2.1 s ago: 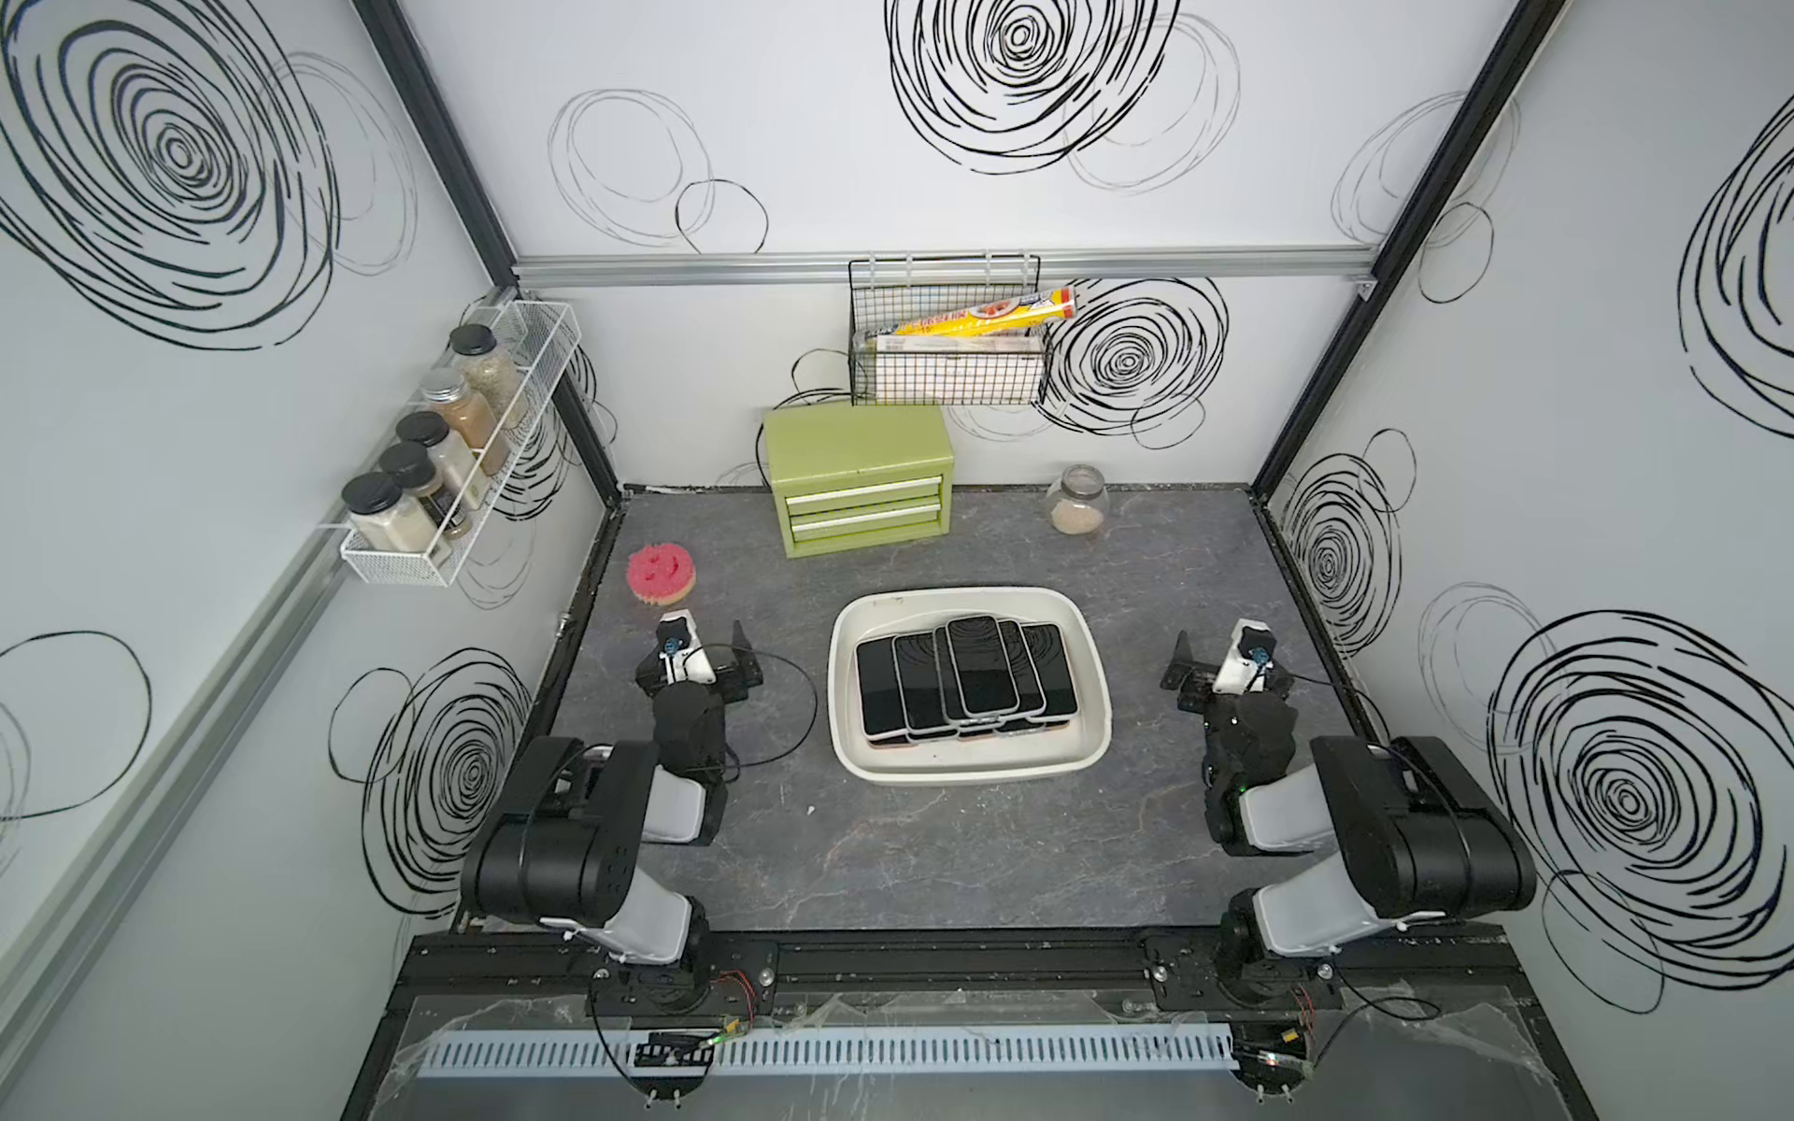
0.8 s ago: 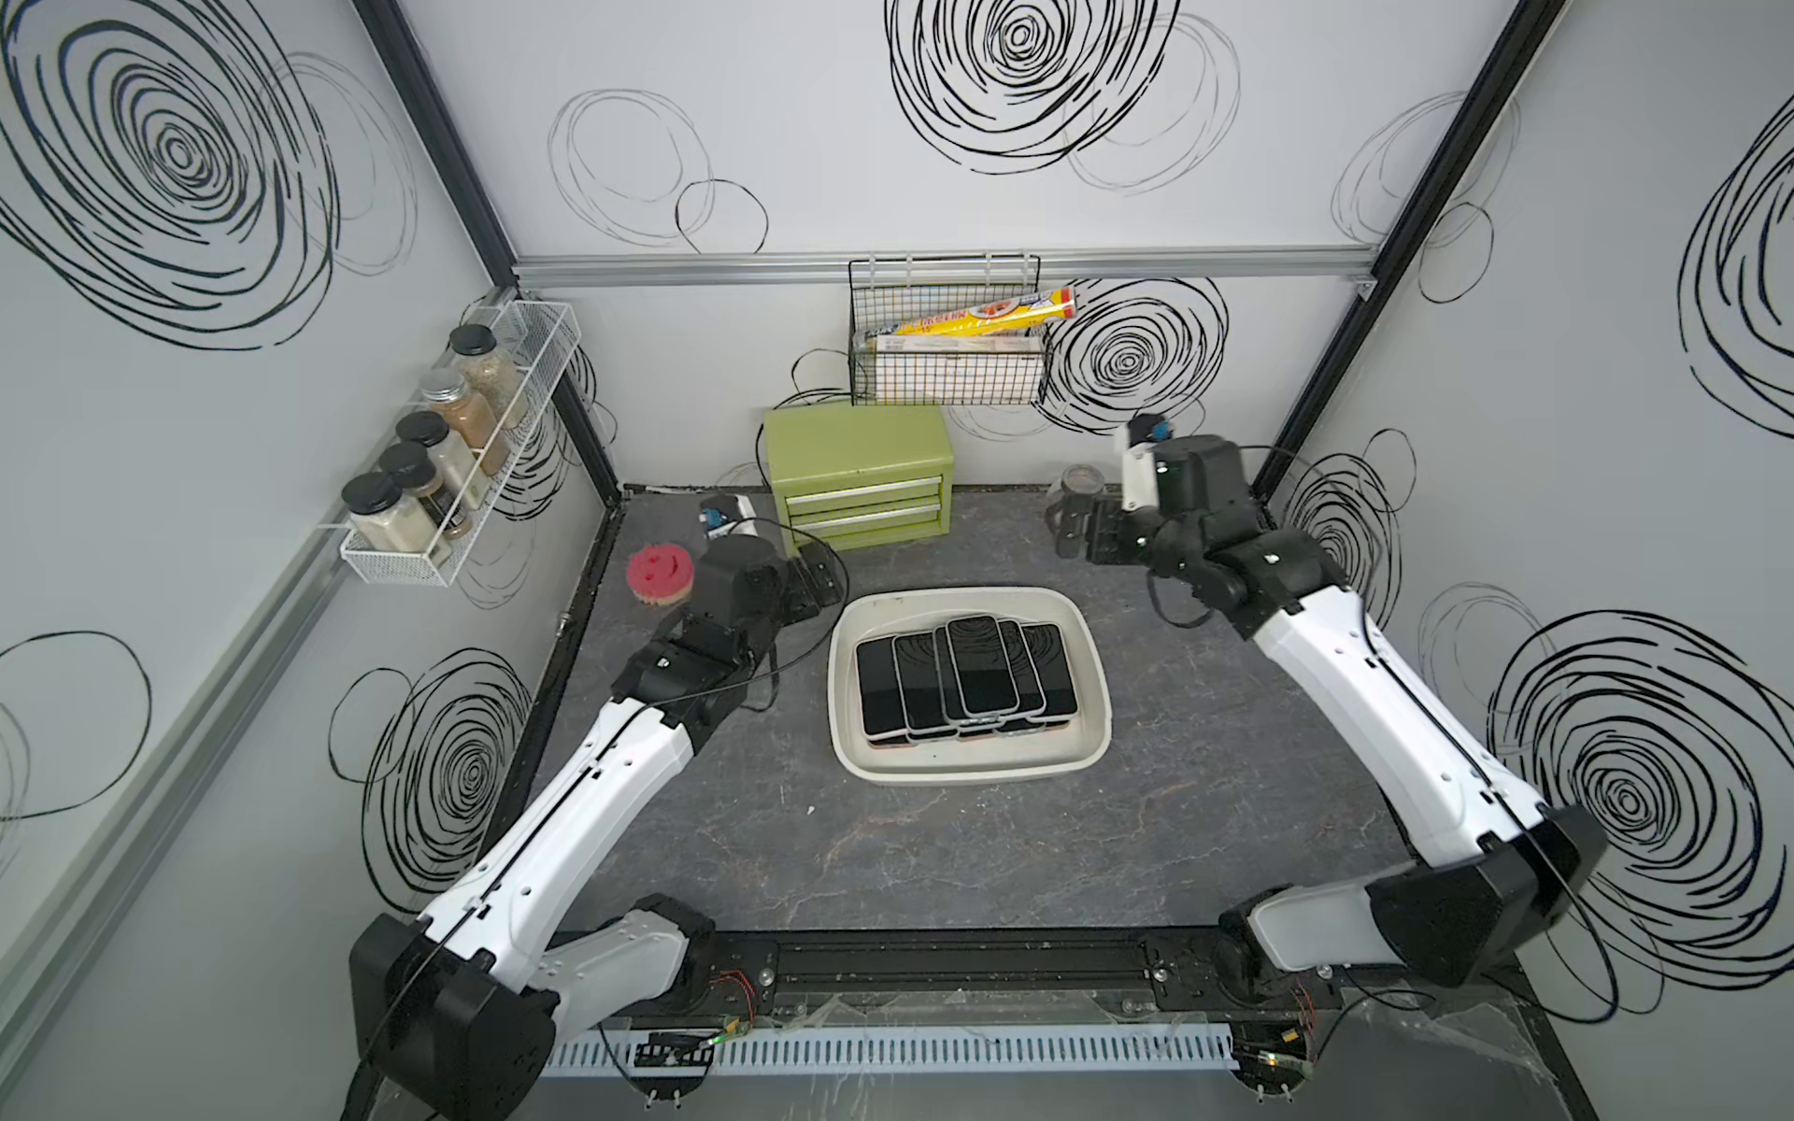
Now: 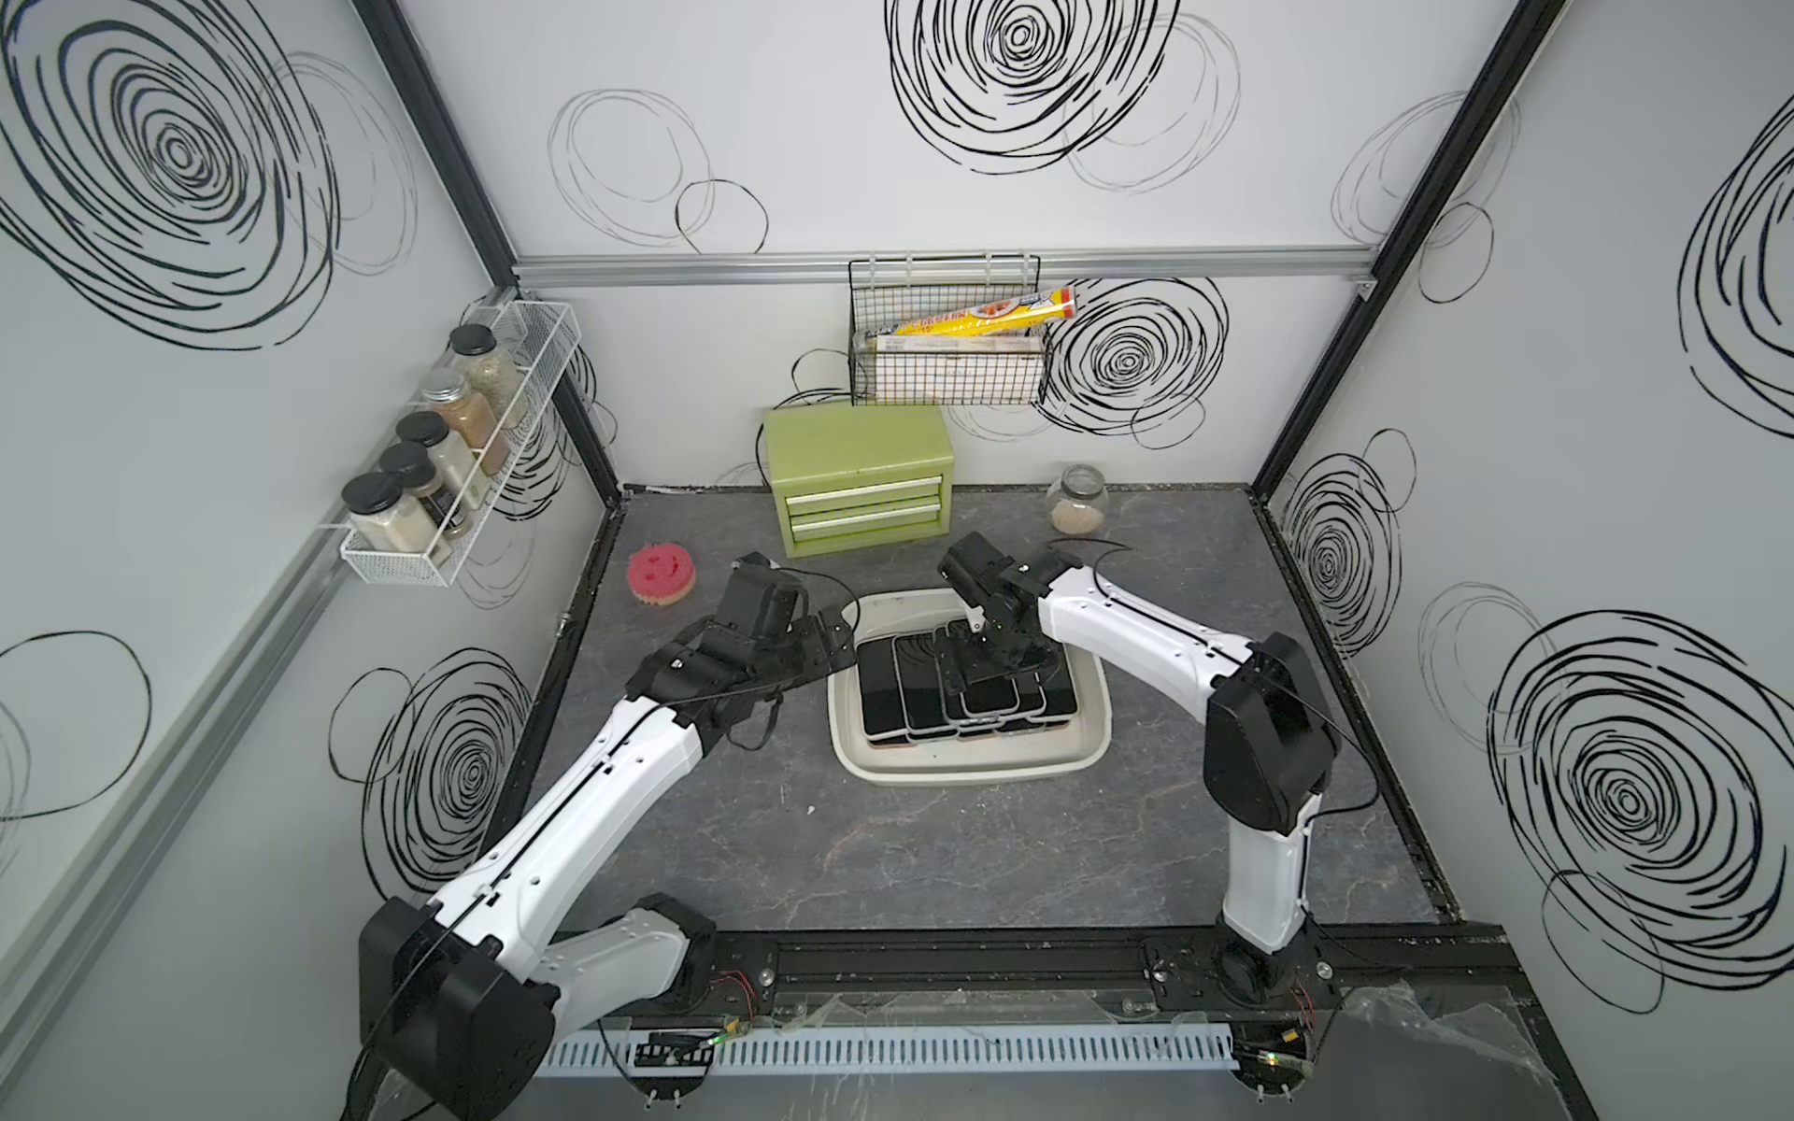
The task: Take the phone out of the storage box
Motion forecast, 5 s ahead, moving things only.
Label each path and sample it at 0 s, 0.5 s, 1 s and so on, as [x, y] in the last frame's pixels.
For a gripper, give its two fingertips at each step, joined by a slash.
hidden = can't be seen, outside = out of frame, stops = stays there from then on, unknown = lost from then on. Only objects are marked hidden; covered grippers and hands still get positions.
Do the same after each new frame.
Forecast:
black smartphone: [981, 664] [981, 664] [981, 664] [982, 664] [984, 663] [985, 658] [981, 655] [972, 658] [963, 655] [954, 649] [881, 631]
robot's left gripper: [780, 660]/[849, 633] [781, 659]/[849, 633] [781, 663]/[849, 636] [779, 663]/[848, 637] [785, 661]/[852, 635] [881, 664]/[940, 653] [919, 679]/[976, 672] [940, 677]/[997, 669] [956, 662]/[976, 659] [952, 658]/[960, 656] [837, 599]/[844, 595]
robot's right gripper: [950, 683]/[1016, 667] [946, 664]/[1010, 644] [952, 656]/[1014, 638] [950, 659]/[1009, 642] [955, 657]/[1003, 643] [955, 631]/[1003, 620] [943, 636]/[990, 629] [936, 638]/[981, 633] [935, 639]/[980, 636] [923, 627]/[968, 627] [957, 537]/[1010, 548]

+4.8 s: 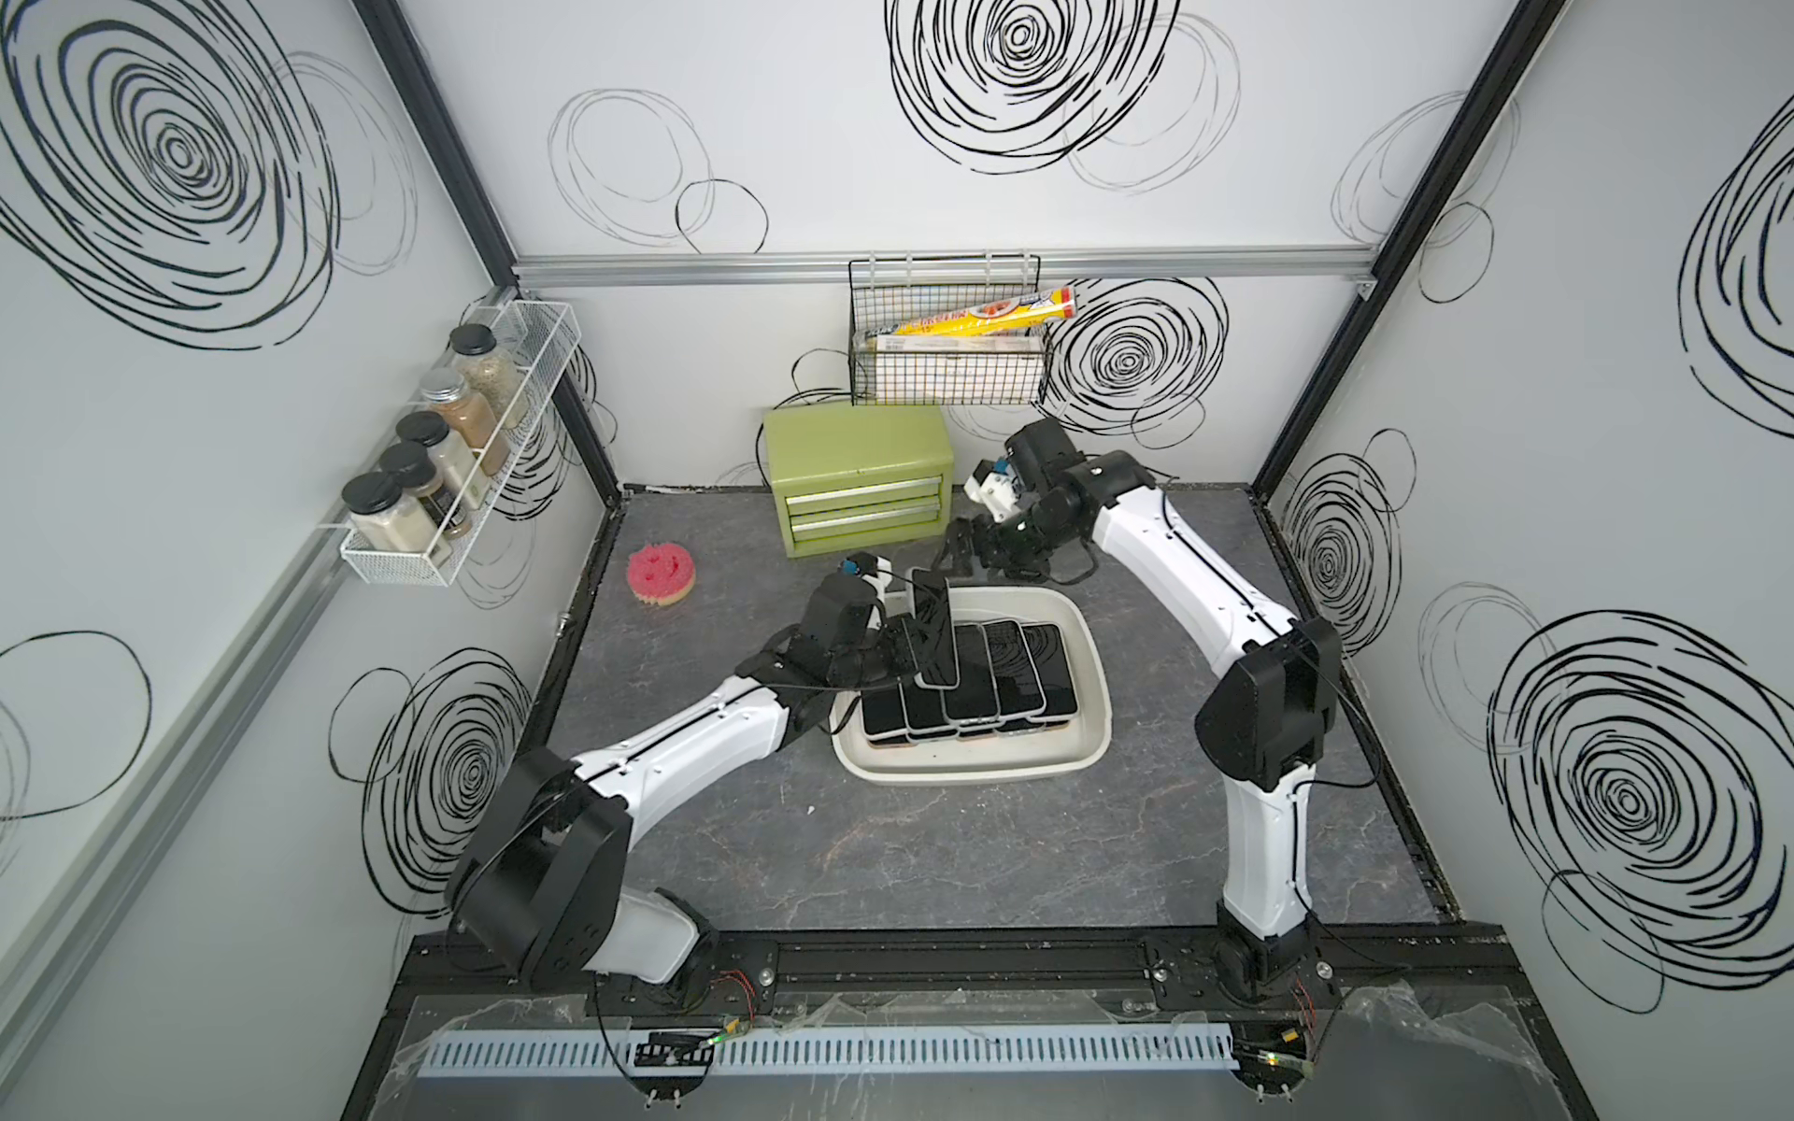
black smartphone: [933, 631] [821, 633] [775, 650] [785, 655] stops
robot's left gripper: [922, 634]/[930, 631] [795, 615]/[804, 612] [760, 668]/[769, 666] [780, 662]/[788, 660] [797, 654]/[803, 652] [788, 657]/[799, 653] [760, 663]/[788, 654] [736, 609]/[798, 592] [788, 631]/[854, 614] [786, 644]/[852, 627] [785, 652]/[851, 634]
robot's right gripper: [937, 567]/[991, 574] [949, 553]/[1001, 563] [956, 583]/[1007, 591] [965, 610]/[1016, 615] [972, 616]/[1024, 619] [974, 614]/[1026, 617] [976, 624]/[1029, 626] [977, 625]/[1043, 615] [948, 664]/[1013, 652] [937, 667]/[1001, 655] [934, 672]/[998, 659]

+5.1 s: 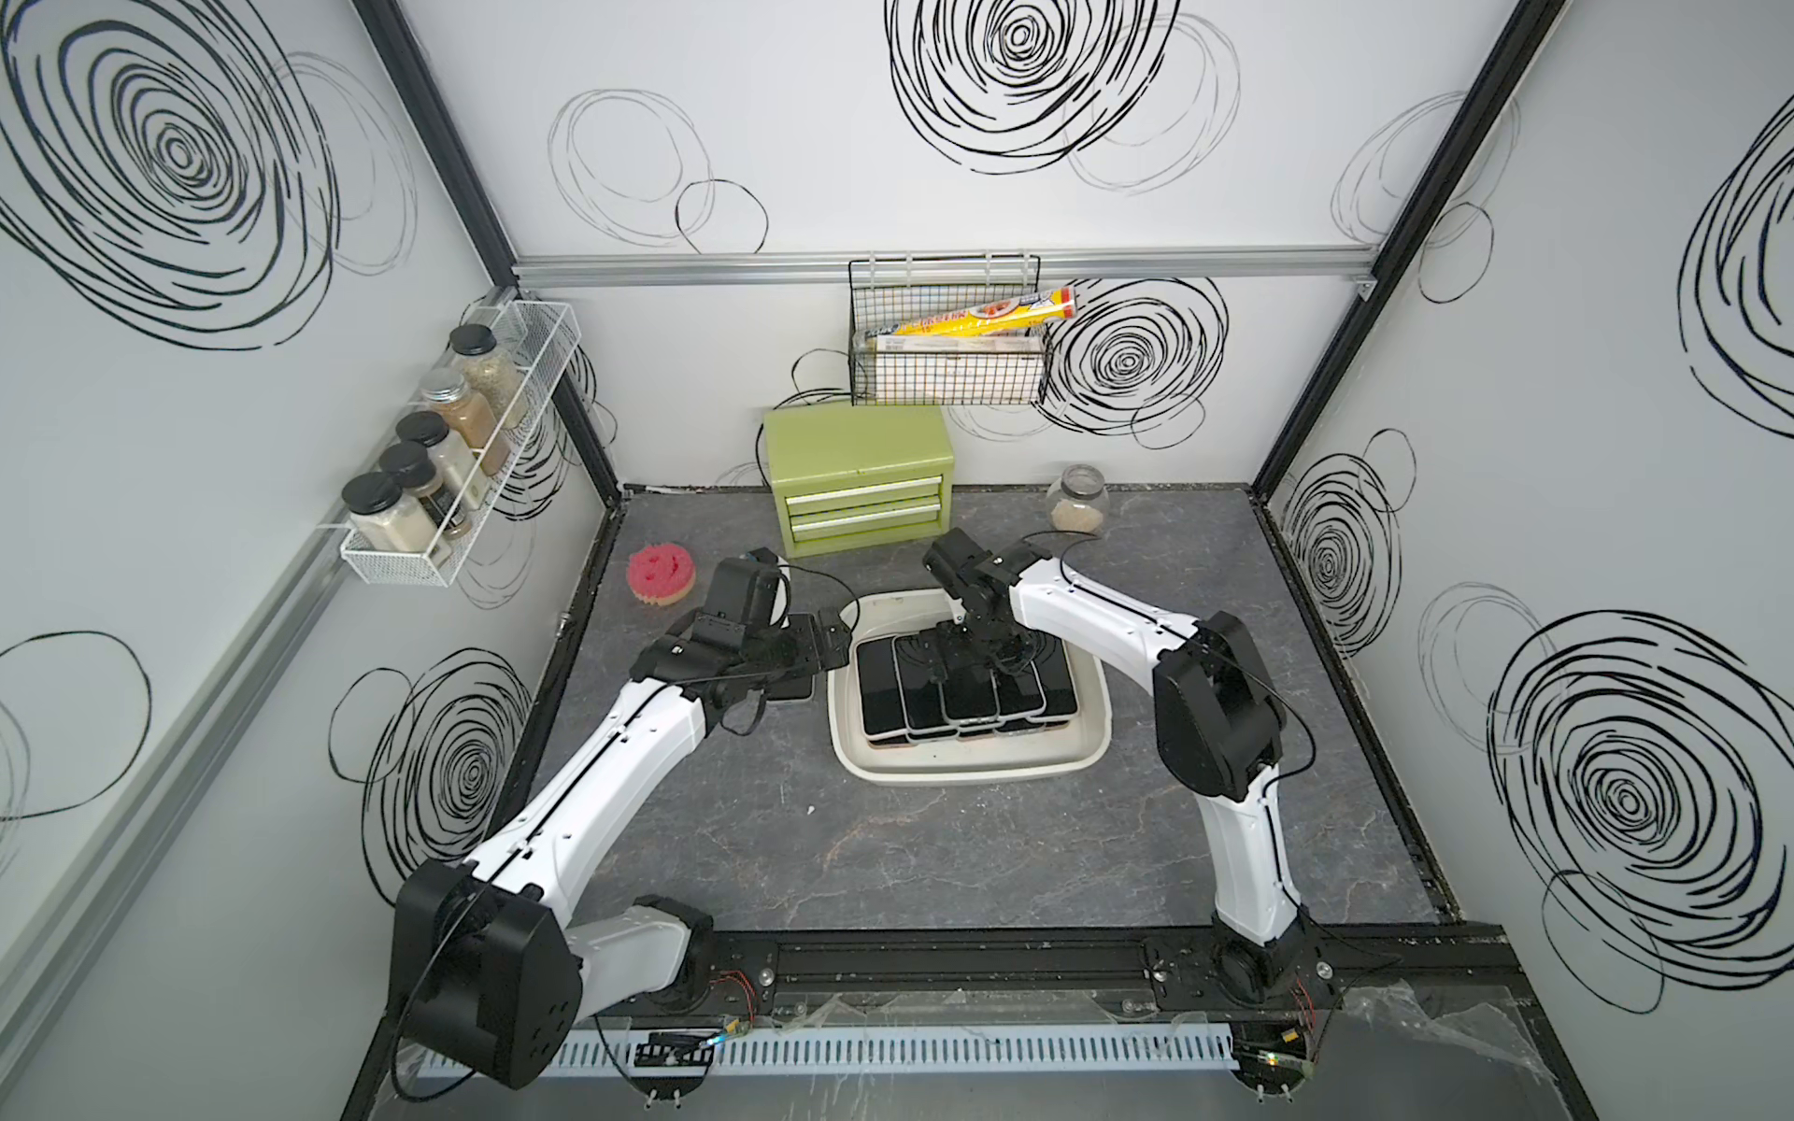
black smartphone: [964, 673] [964, 673] [964, 673] [962, 668] [959, 660] [961, 659] [957, 663] [953, 667] [953, 674] [955, 673] [927, 651]
robot's left gripper: [784, 653]/[850, 636] [784, 654]/[850, 637] [790, 656]/[855, 640] [801, 654]/[863, 638] [853, 670]/[908, 662] [891, 696]/[947, 690] [910, 694]/[963, 681] [938, 678]/[962, 671] [944, 674]/[950, 672] [946, 672]/[953, 670] [918, 650]/[924, 647]
robot's right gripper: [935, 674]/[998, 661] [934, 673]/[995, 659] [934, 669]/[983, 659] [933, 668]/[983, 659] [928, 643]/[977, 635] [932, 644]/[980, 639] [925, 654]/[973, 651] [922, 652]/[968, 652] [923, 644]/[962, 647] [925, 632]/[962, 636] [956, 557]/[998, 568]

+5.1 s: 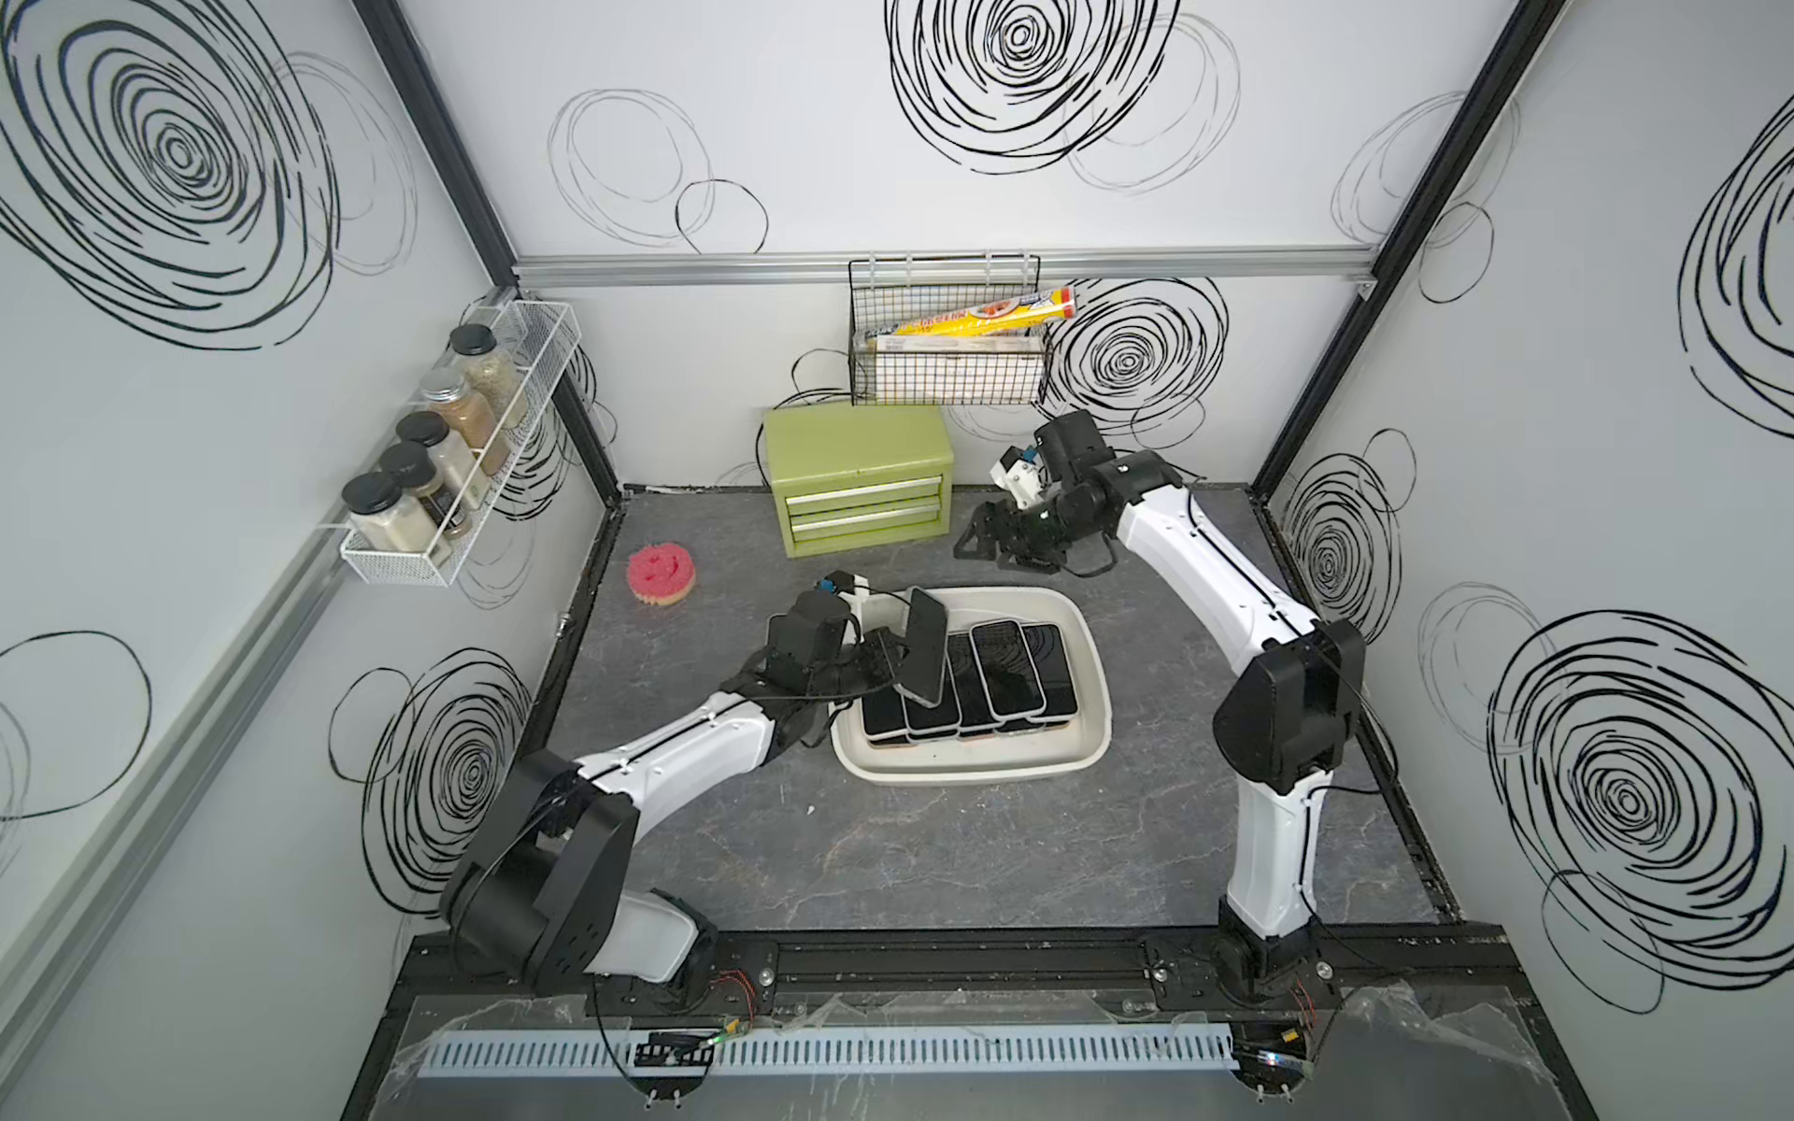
black smartphone: [922, 647] [807, 633] [788, 684] [799, 723] [804, 734] [804, 729] [804, 728] [805, 733] [806, 741] stops
robot's left gripper: [906, 650]/[912, 647] [792, 642]/[799, 639] [773, 695]/[780, 690] [787, 732]/[795, 728] [793, 743]/[801, 739] [792, 740]/[800, 735] [796, 742]/[804, 738] [794, 752]/[801, 748] [798, 759]/[805, 754] [774, 781]/[803, 756] [761, 766]/[797, 731]
robot's right gripper: [955, 552]/[997, 563] [956, 565]/[997, 575] [956, 575]/[997, 583] [956, 592]/[996, 600] [957, 603]/[996, 611] [956, 606]/[995, 615] [959, 620]/[998, 628] stops

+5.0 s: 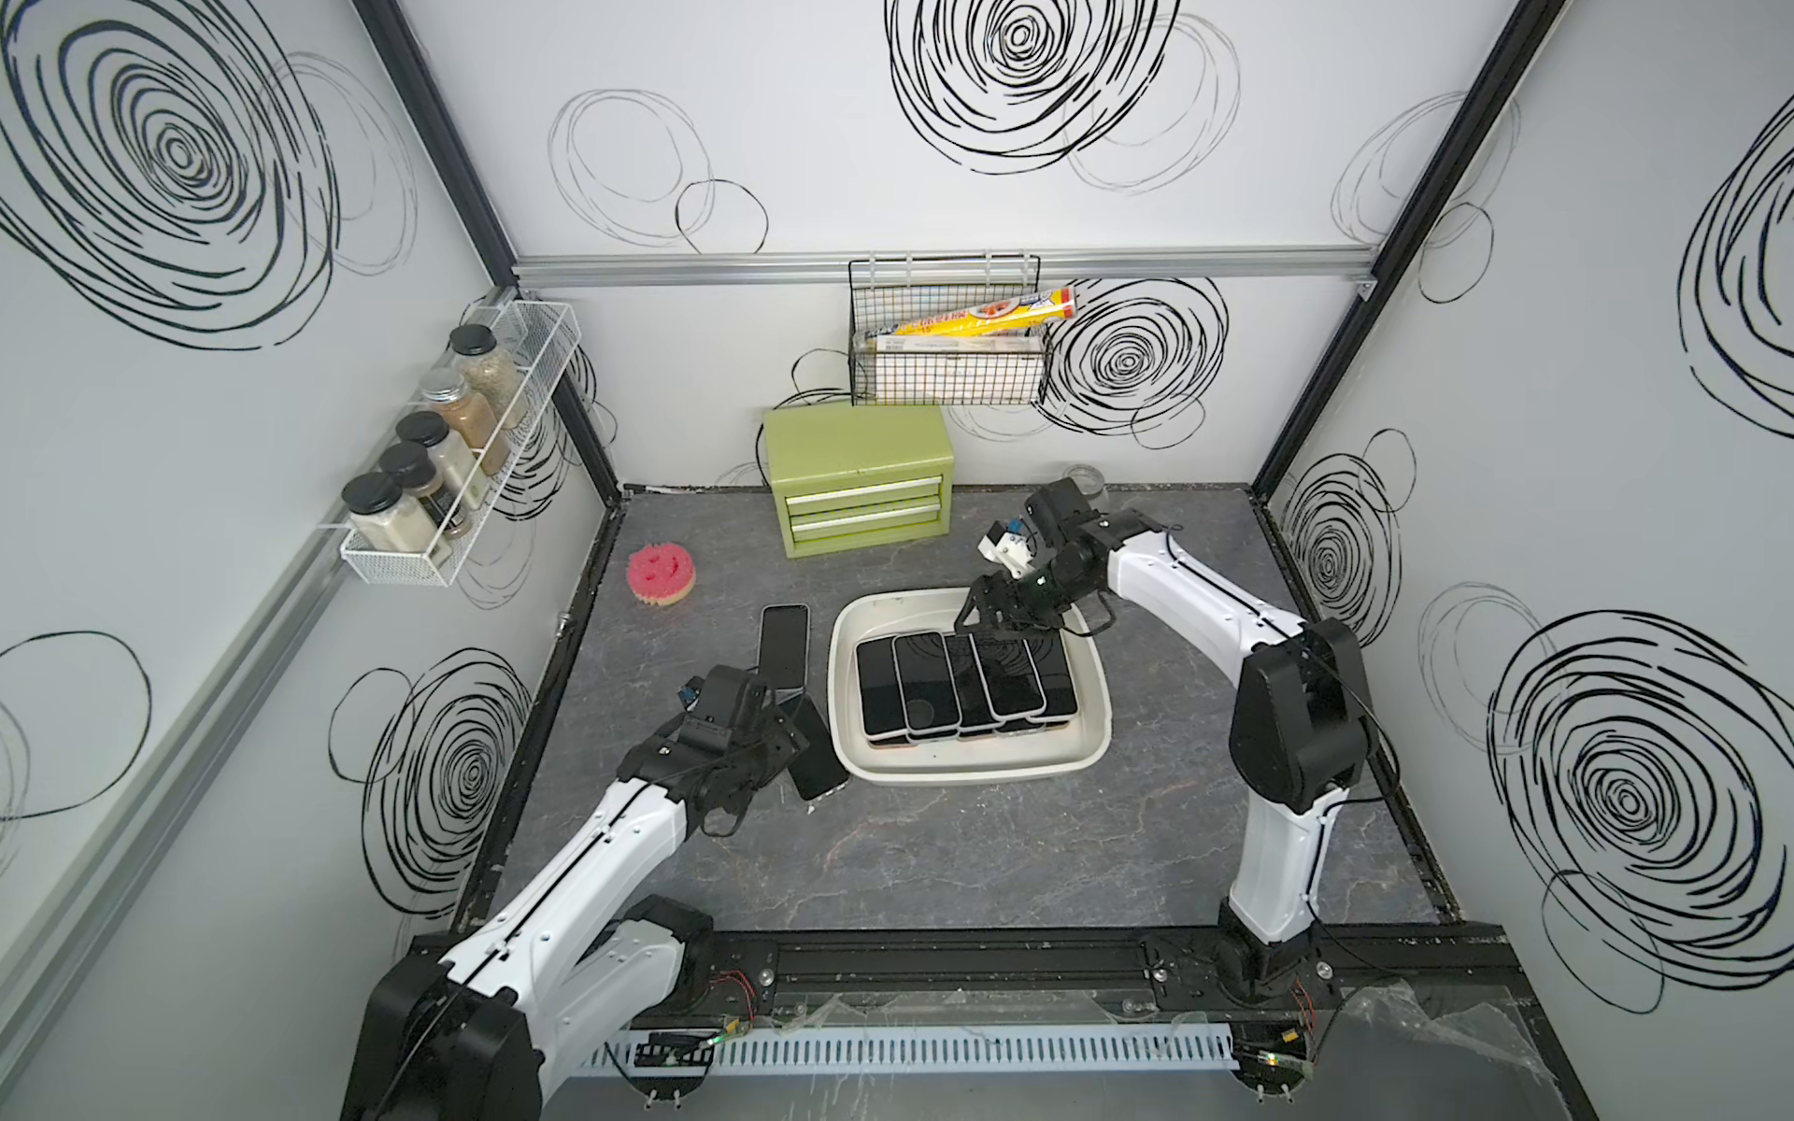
robot's left gripper: [756, 773]/[796, 733] [827, 739]/[829, 737] [859, 738]/[860, 736] [853, 756]/[855, 754] [827, 778]/[830, 777] [820, 751]/[856, 723] [813, 705]/[862, 667] [809, 708]/[858, 670] [800, 717]/[848, 677] stops
robot's right gripper: [955, 629]/[994, 636] [958, 629]/[997, 633] [962, 636]/[1002, 640] [967, 642]/[1007, 645] [967, 642]/[1007, 645] [961, 628]/[1019, 623] [942, 672]/[1001, 650] [921, 675]/[978, 651] stops

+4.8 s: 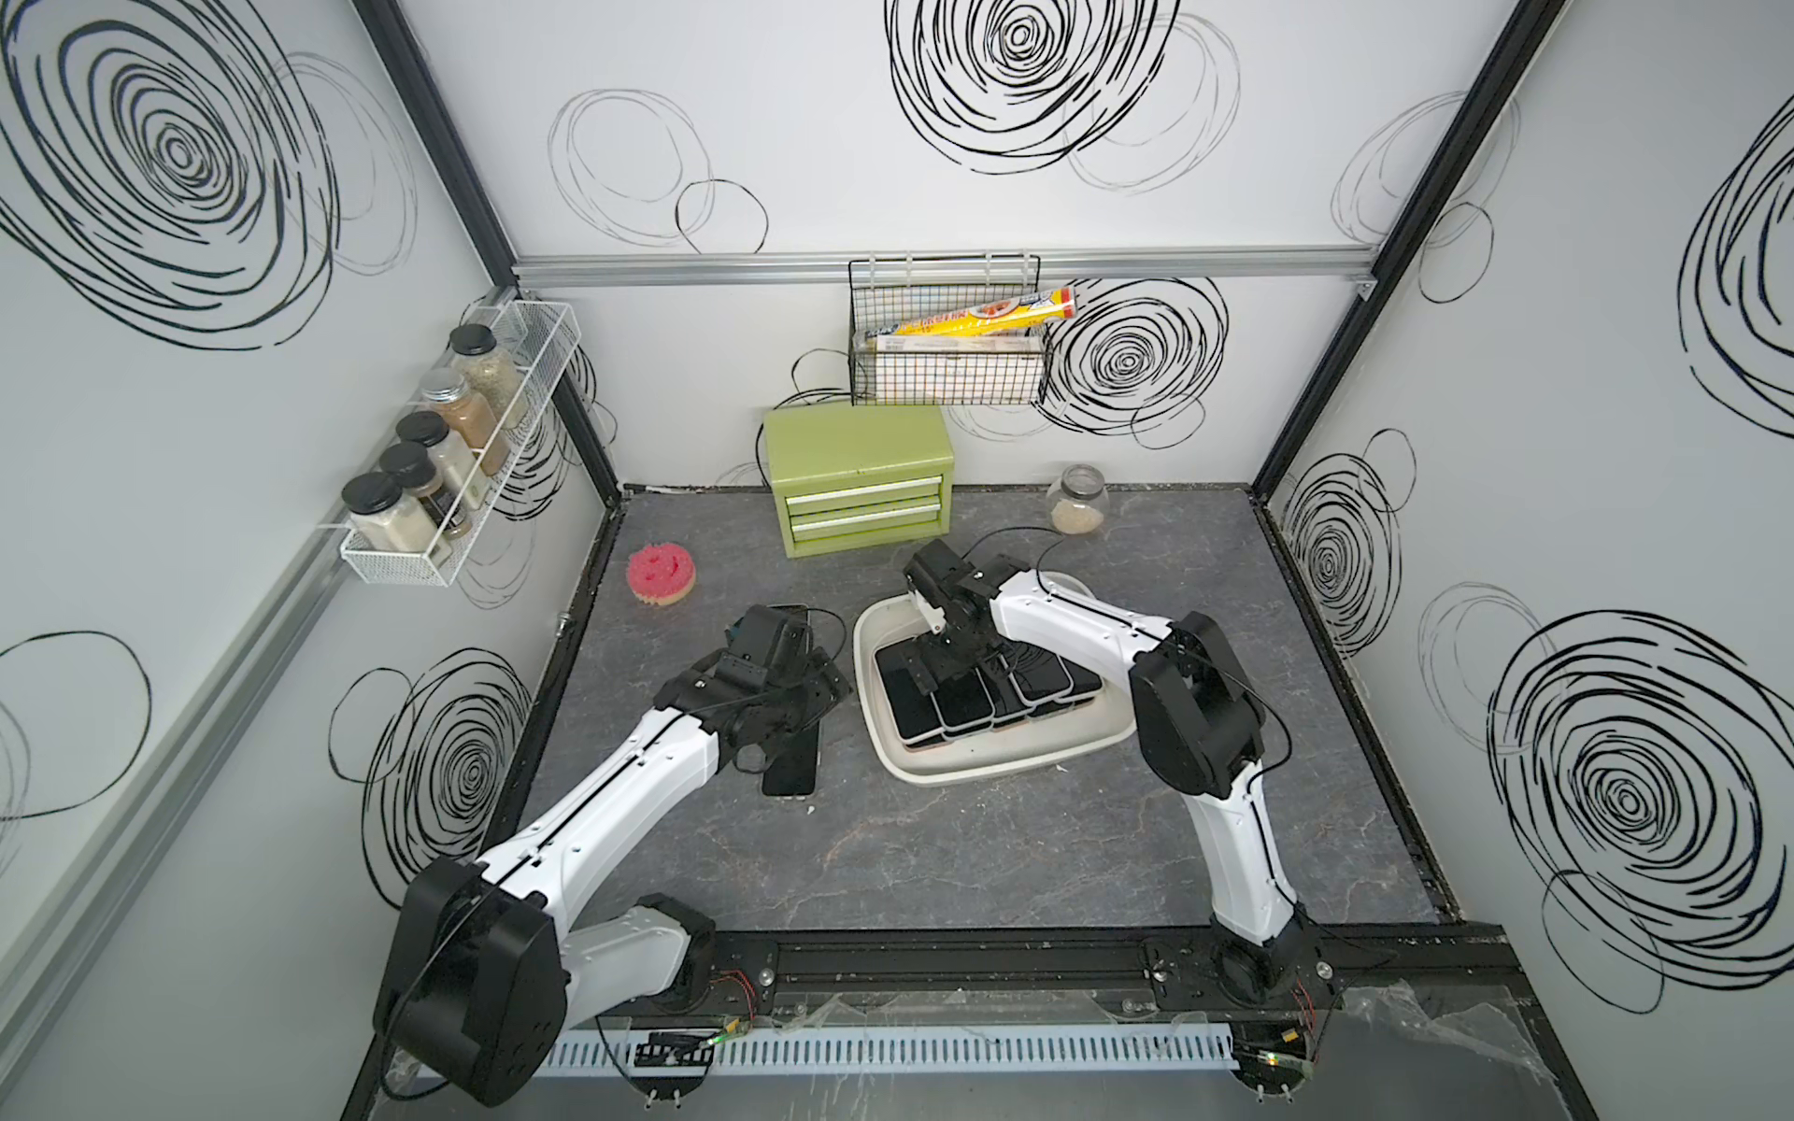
black smartphone: [953, 678] [950, 678] [944, 666] [942, 661] [939, 661] [939, 662] [941, 666] [940, 664] [905, 628] [852, 639] [832, 692]
robot's left gripper: [796, 723]/[843, 682] [795, 728]/[841, 687] [810, 707]/[854, 668] [875, 709]/[919, 683] [905, 718]/[949, 693] [911, 703]/[952, 678] [930, 686]/[945, 677] [932, 684]/[940, 679] [907, 649]/[914, 645] [840, 660]/[847, 657] [822, 725]/[829, 722]
robot's right gripper: [919, 683]/[975, 655] [920, 688]/[968, 664] [923, 680]/[969, 658] [911, 657]/[959, 637] [905, 661]/[953, 645] [902, 664]/[950, 650] [907, 662]/[954, 652] [908, 649]/[953, 644] [939, 566]/[979, 569] [1023, 809]/[1028, 809] [962, 842]/[963, 842]

